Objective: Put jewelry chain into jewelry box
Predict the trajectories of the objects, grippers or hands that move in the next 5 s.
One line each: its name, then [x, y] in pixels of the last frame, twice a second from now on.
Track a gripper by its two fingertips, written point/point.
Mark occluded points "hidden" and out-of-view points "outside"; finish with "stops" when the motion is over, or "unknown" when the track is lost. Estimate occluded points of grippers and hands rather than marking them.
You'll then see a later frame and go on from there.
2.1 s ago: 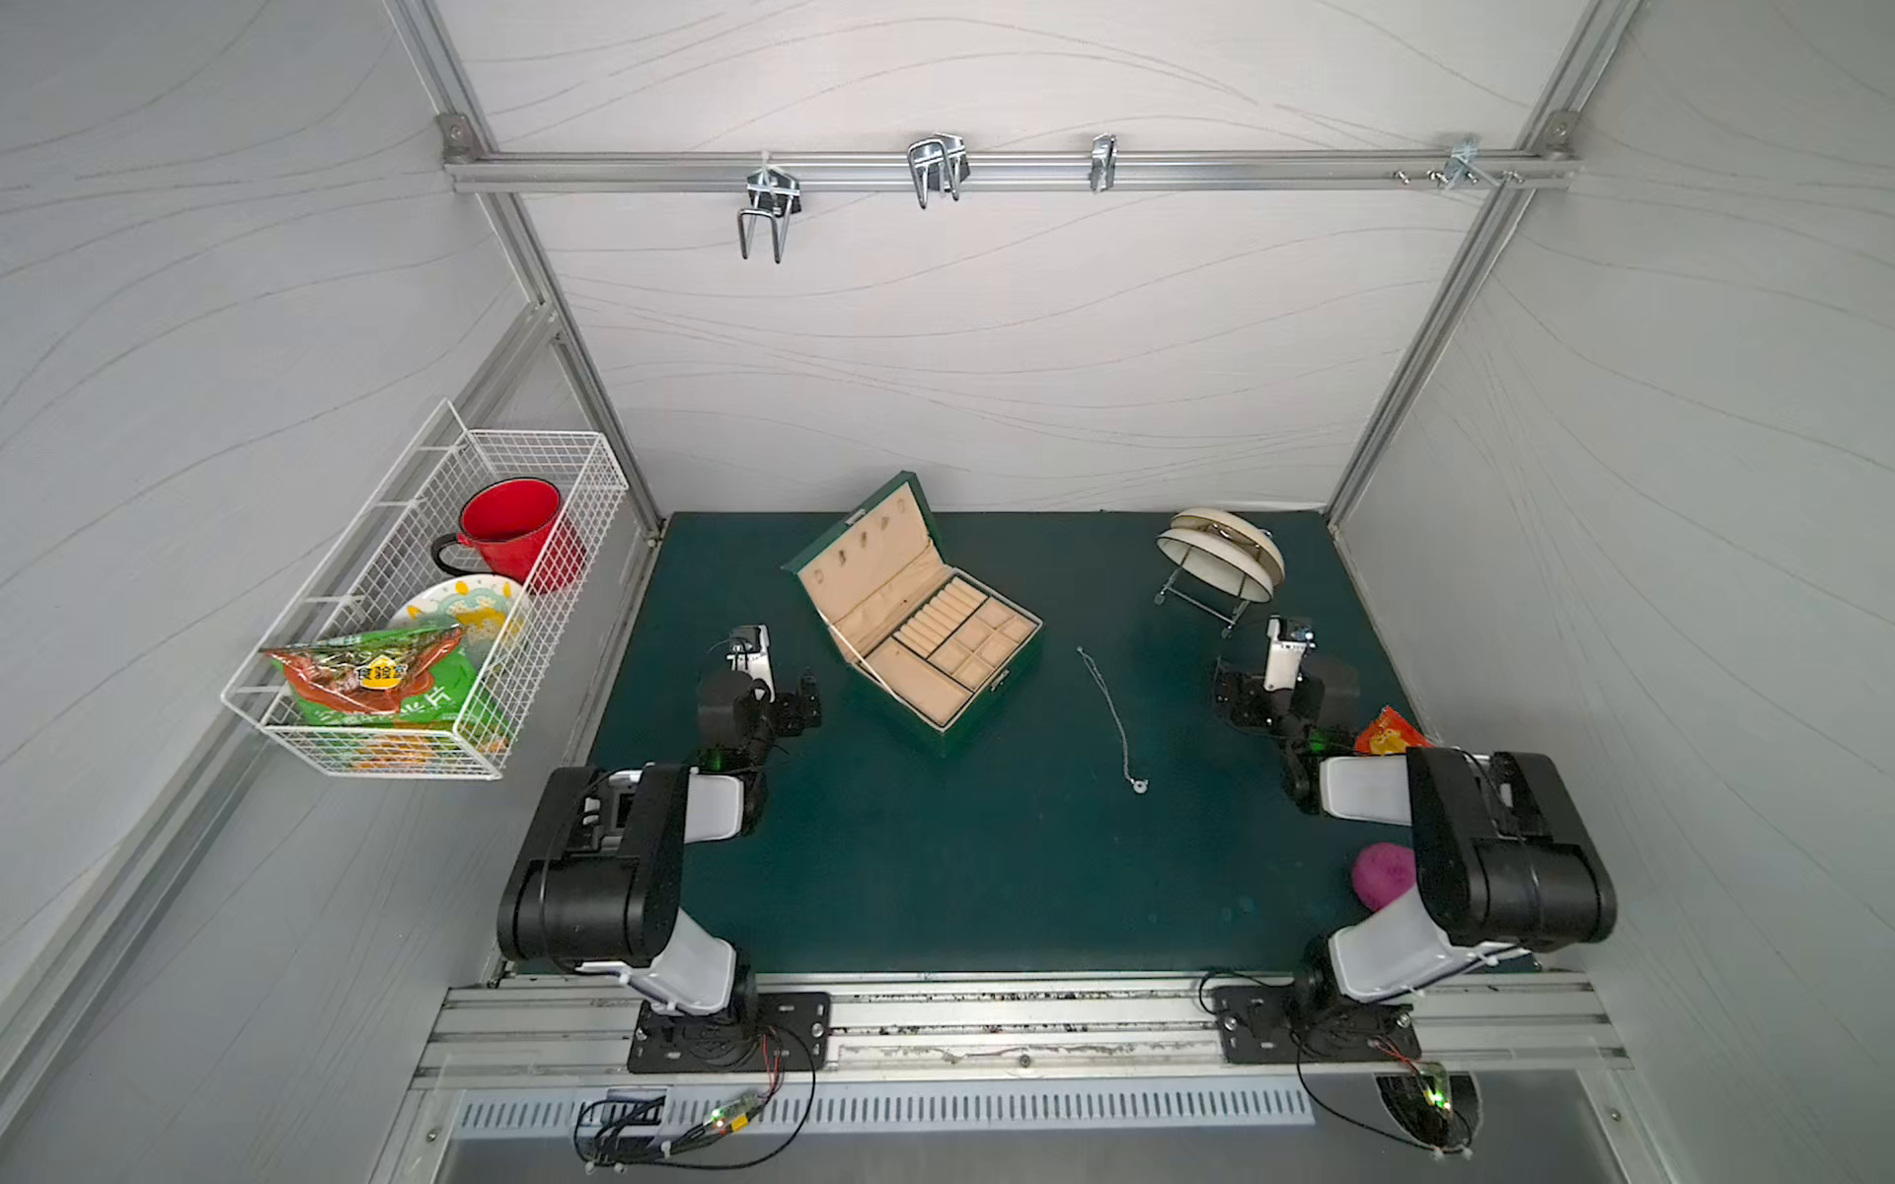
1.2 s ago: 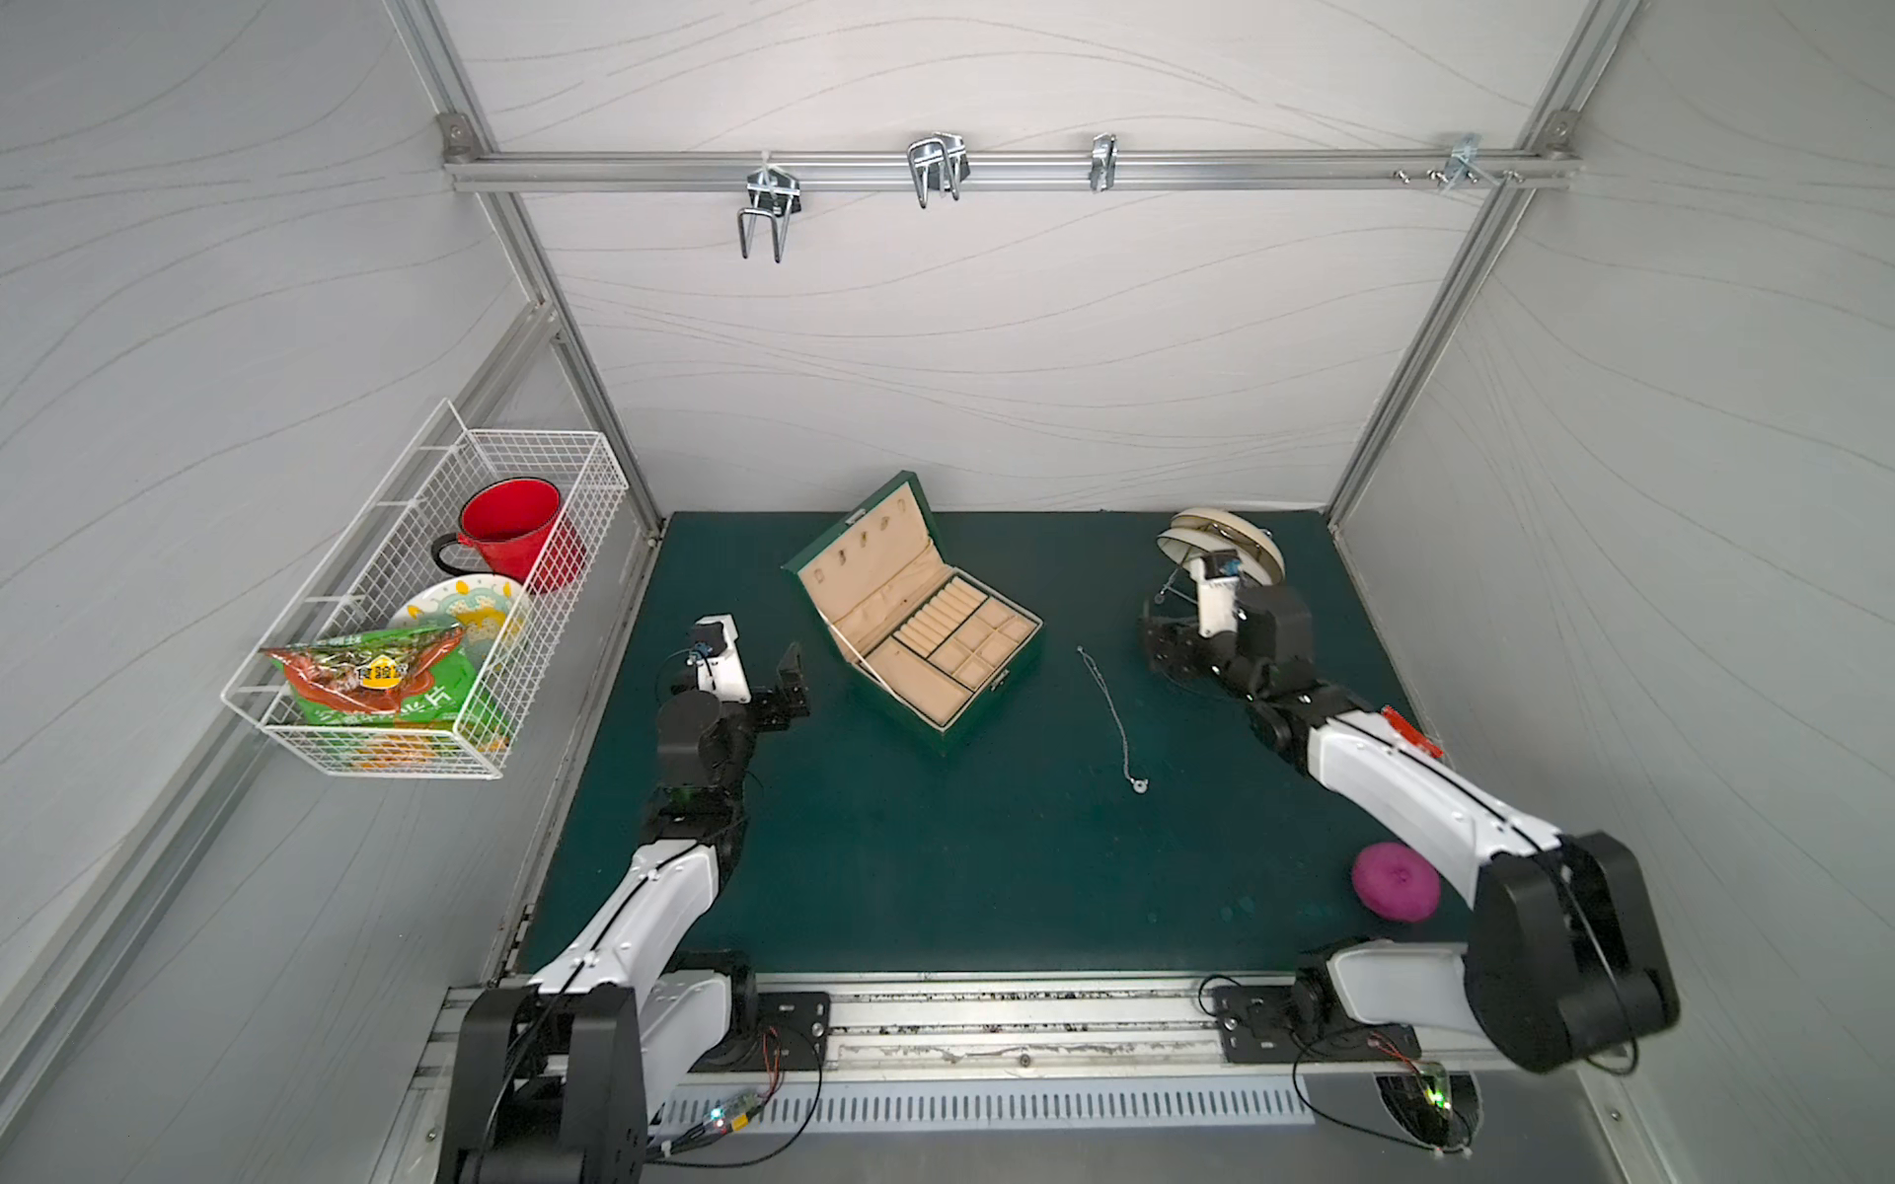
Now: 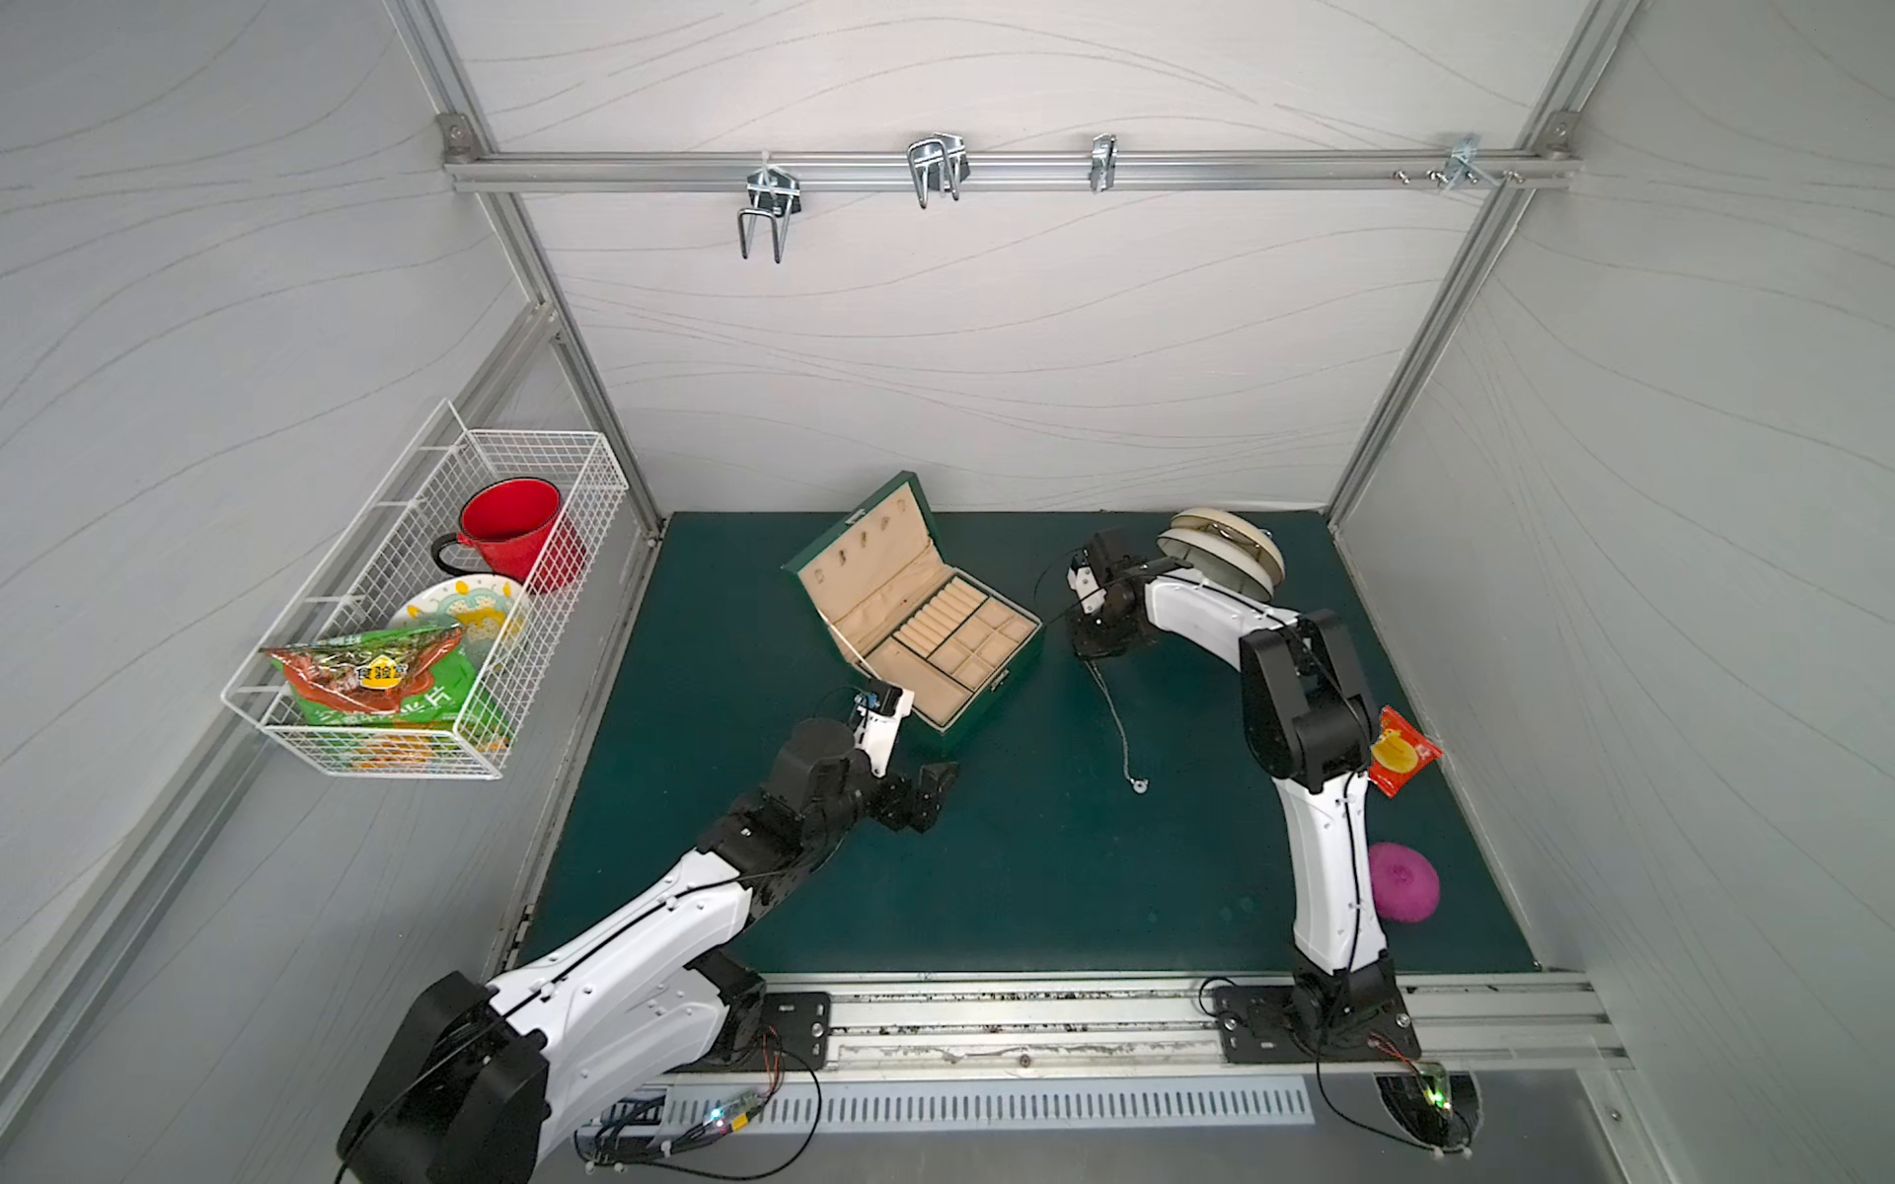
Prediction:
silver jewelry chain: [1116, 719] [1123, 729] [1142, 738] [1160, 732] [1172, 734] [1173, 728] [1143, 770] hidden hidden [1066, 817] hidden
left gripper: [936, 811]/[962, 764] [984, 796]/[1011, 757] [1074, 784]/[1098, 758] [1132, 797]/[1151, 780] [1148, 805]/[1163, 792] [1152, 796]/[1166, 784] [1113, 817]/[1125, 808] [1063, 796]/[1072, 787] [1084, 780]/[1091, 771] [1140, 782]/[1146, 773] [1135, 815]/[1141, 806]
right gripper: [1072, 651]/[1081, 642] [1101, 668]/[1104, 658] [1155, 685]/[1154, 673] [1183, 680]/[1180, 669] [1193, 686]/[1190, 677] [1193, 681]/[1190, 672] [1220, 719]/[1208, 669] [1202, 752]/[1190, 702] [1125, 792]/[1134, 748] [1100, 808]/[1120, 757] [1115, 792]/[1127, 749]

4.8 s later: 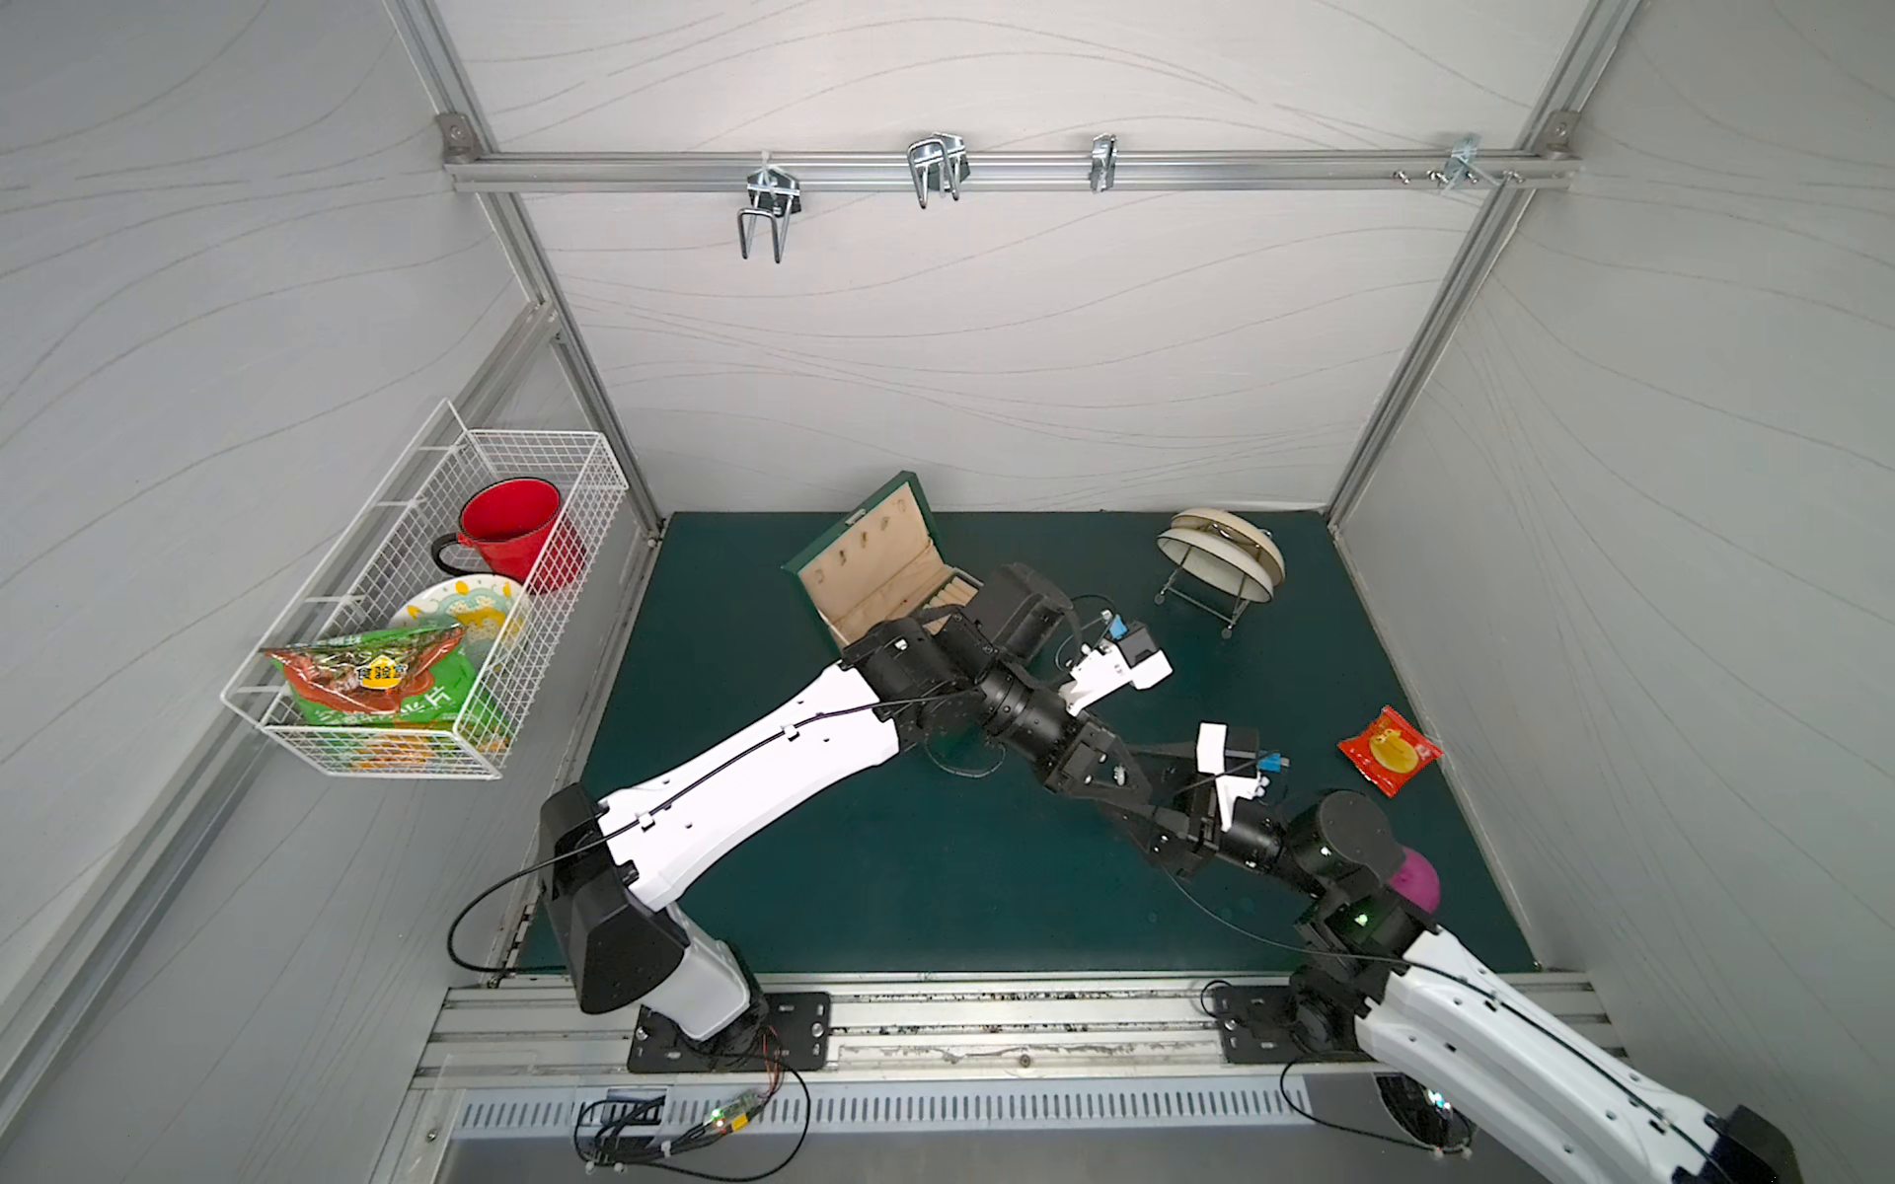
green jewelry box: [918, 616] [918, 616] [918, 616] [918, 616] [918, 616] [957, 661] [986, 702] [992, 719] stops
left gripper: [1152, 811]/[1158, 802] [1111, 822]/[1117, 813] [1091, 821]/[1097, 813] [975, 748]/[983, 720] [907, 733]/[927, 706] [892, 764]/[915, 749] [894, 774]/[915, 764] [925, 749]/[964, 704] [949, 700]/[988, 669] [958, 683]/[992, 661] [962, 686]/[999, 665]
right gripper: [1107, 805]/[1122, 752] [1125, 773]/[1133, 745] [1128, 746]/[1131, 734] [1120, 738]/[1123, 726] [1117, 739]/[1120, 728] [1118, 744]/[1121, 732] [1128, 747]/[1131, 735] [1134, 749]/[1137, 737] [1122, 749]/[1125, 737] stops

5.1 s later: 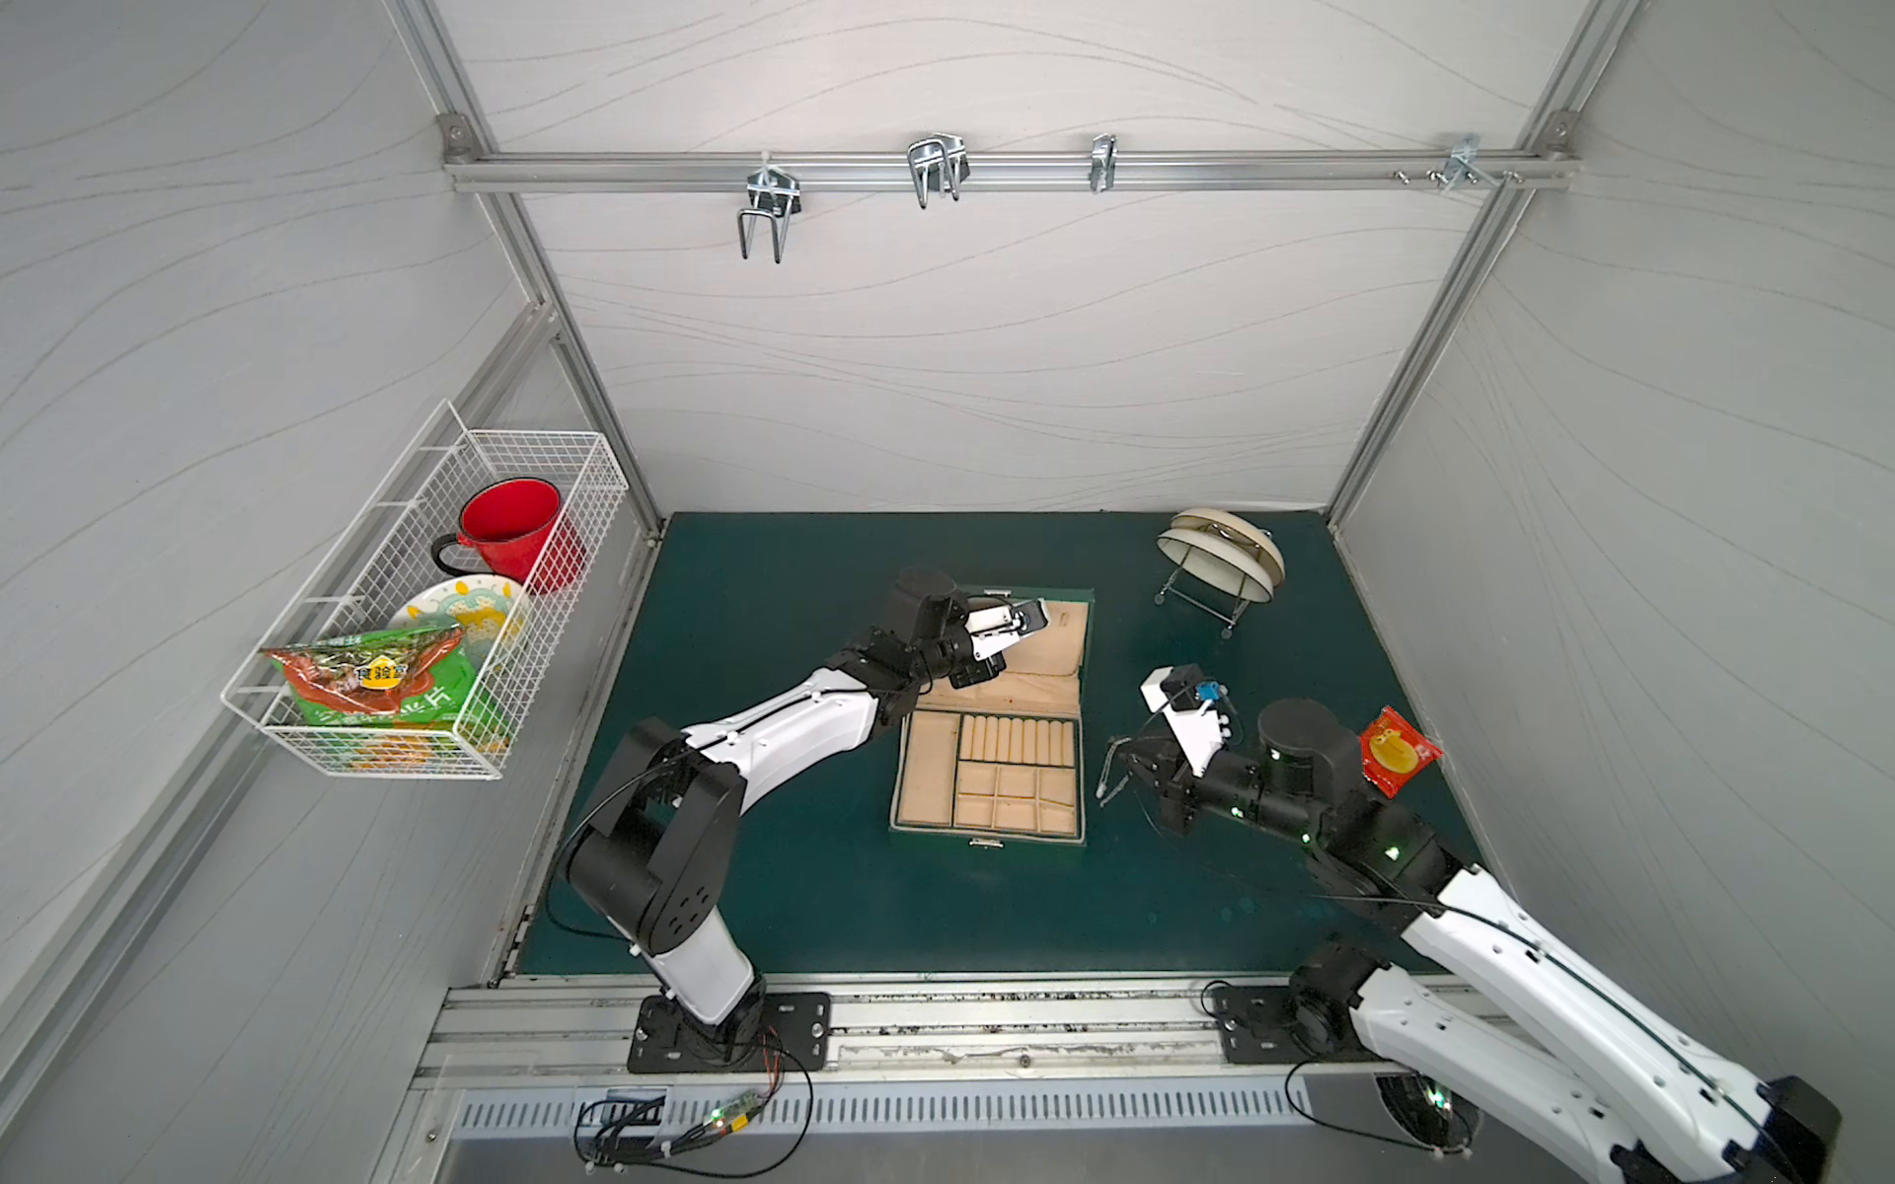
silver jewelry chain: [1113, 773] [1111, 775] [1110, 772] [1110, 748] [1067, 745] [1035, 746] [1022, 740] [998, 701] [1001, 662] stops
left gripper: [962, 687]/[1001, 666] [965, 698]/[1001, 680] [969, 711]/[1008, 680] [960, 742]/[1010, 689] [986, 785]/[1042, 736] [997, 774]/[1045, 734] [1014, 742]/[1031, 726] [980, 676]/[989, 667] [983, 641]/[991, 632] stops
right gripper: [1119, 749]/[1122, 737] [1119, 749]/[1122, 737] [1119, 745]/[1122, 733] [1111, 730]/[1114, 718] [1064, 722]/[1067, 713] [1035, 719]/[1038, 711] [1025, 711]/[1028, 702] [1004, 678]/[1007, 669] [1006, 641]/[1009, 632] stops

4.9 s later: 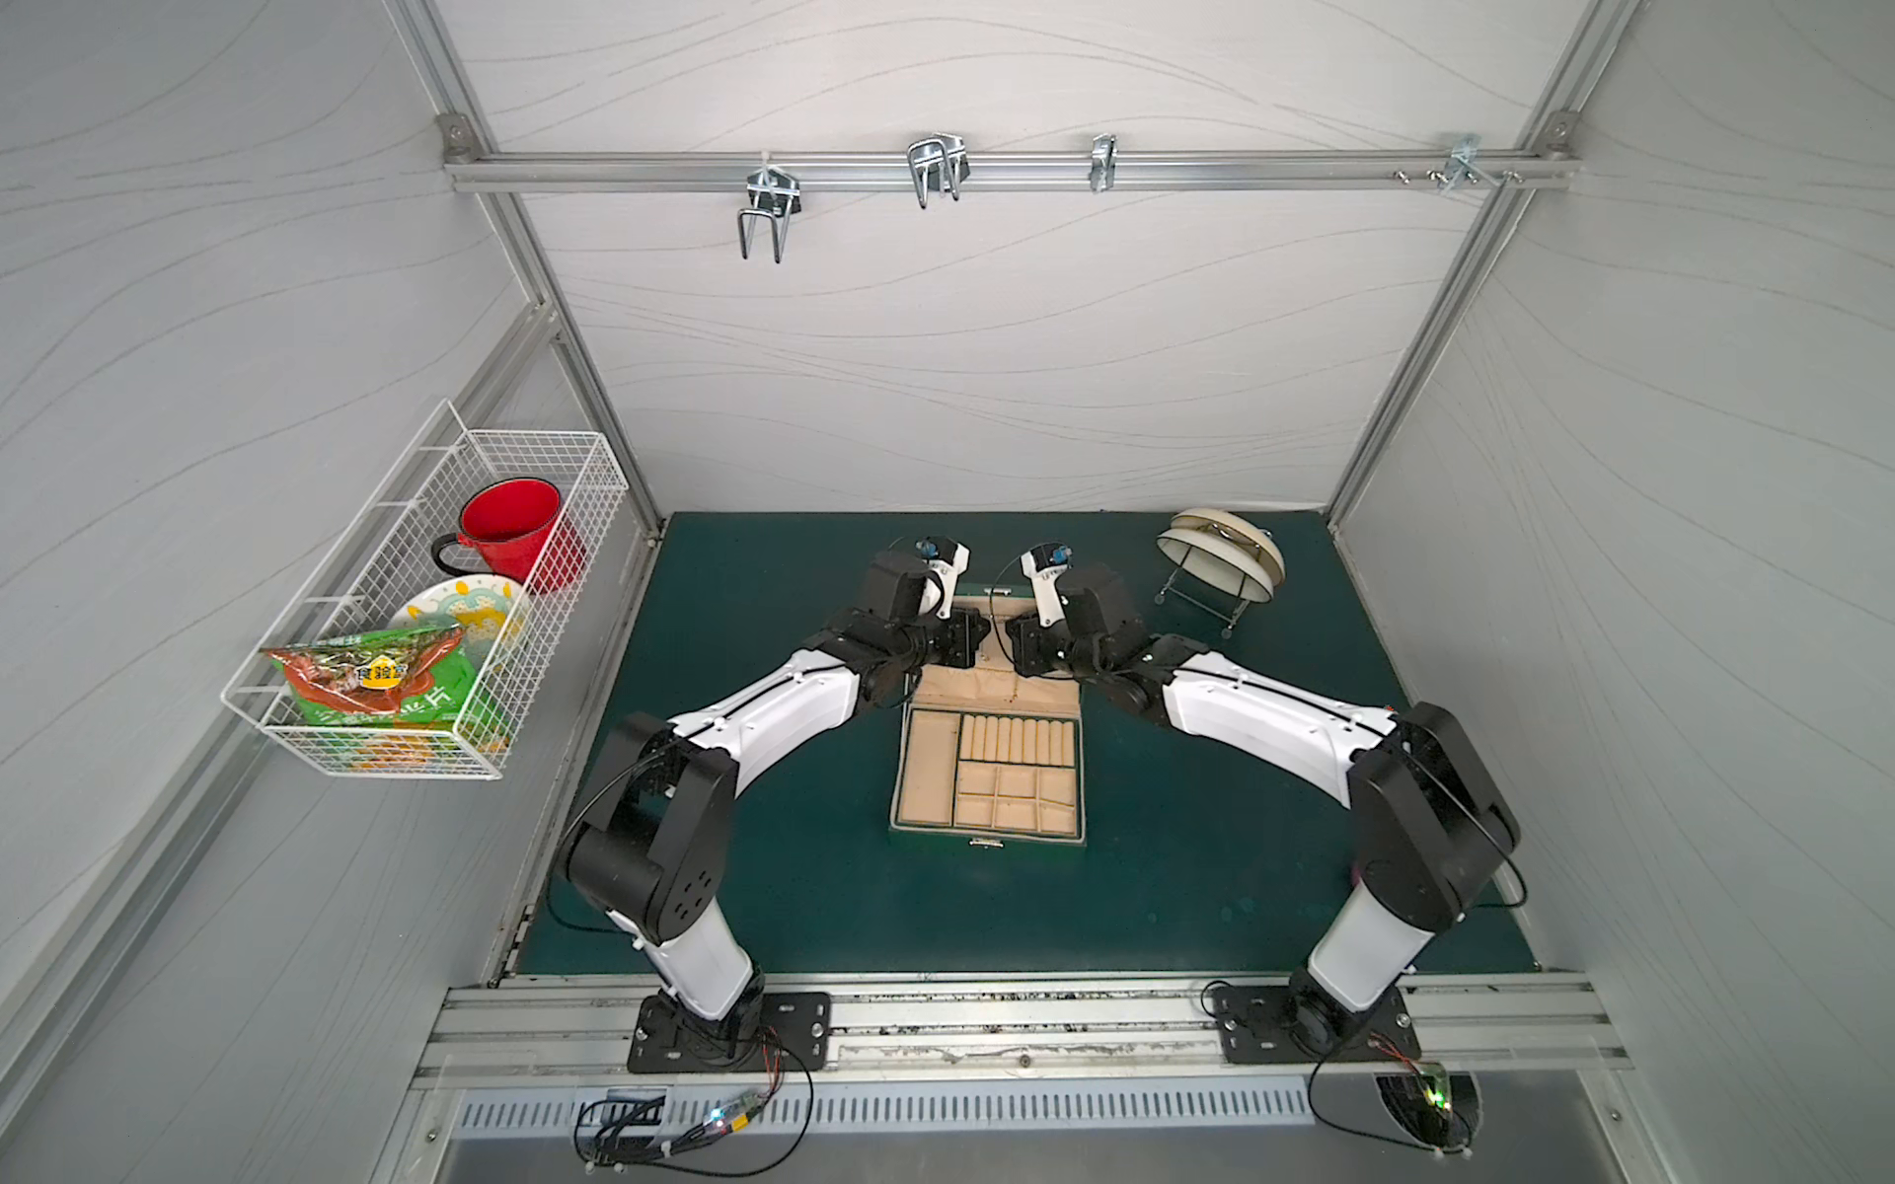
green jewelry box: [992, 716] [992, 716] [992, 716] [992, 716] [992, 716] [992, 716] [993, 716] [997, 712] [1016, 716] [1032, 715] [1036, 713]
left gripper: [983, 633]/[992, 625] [980, 633]/[989, 625] [983, 636]/[992, 628] [989, 642]/[998, 625] [959, 699]/[980, 663] [918, 787]/[936, 749] [916, 820]/[935, 787] [922, 833]/[944, 803] [947, 865]/[975, 834] [955, 873]/[987, 831] [945, 804]/[980, 756]
right gripper: [1004, 630]/[1007, 622] [1001, 630]/[1004, 622] [1013, 639]/[1019, 628] [1024, 636]/[1027, 622] [1024, 622]/[1010, 598] [1011, 641]/[1004, 620] [1012, 632]/[1006, 611] [1010, 624]/[1002, 603] [1029, 633]/[1020, 611] [1077, 635]/[1052, 606] [1092, 660]/[1062, 616]

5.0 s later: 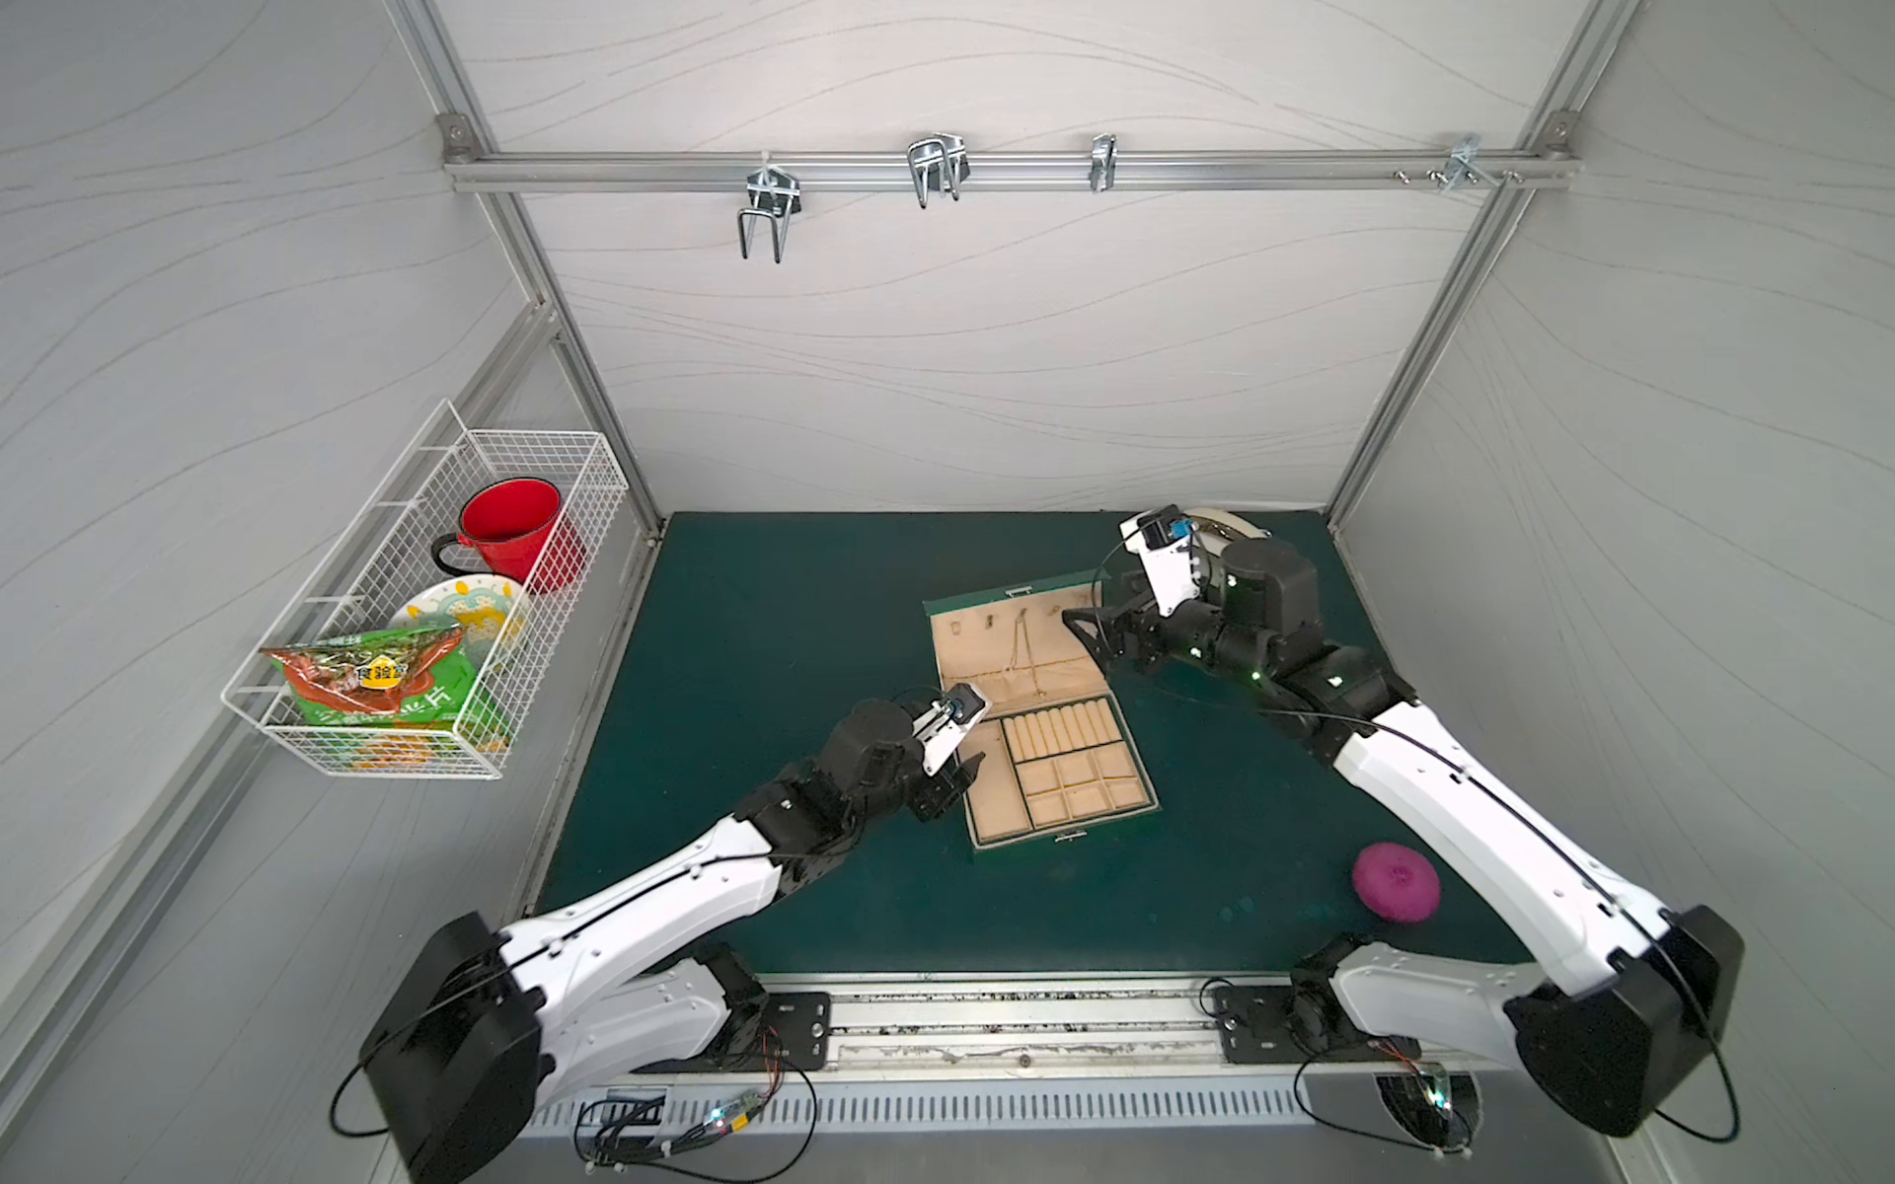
left gripper: [944, 808]/[980, 758] [956, 746]/[980, 725] stops
right gripper: [1093, 657]/[1063, 613] [1084, 699]/[1051, 654] [1084, 699]/[1051, 654] [1084, 699]/[1051, 654] [1084, 699]/[1051, 654] [1082, 695]/[1051, 652] [1051, 699]/[1029, 663] [1023, 698]/[1008, 663] stops

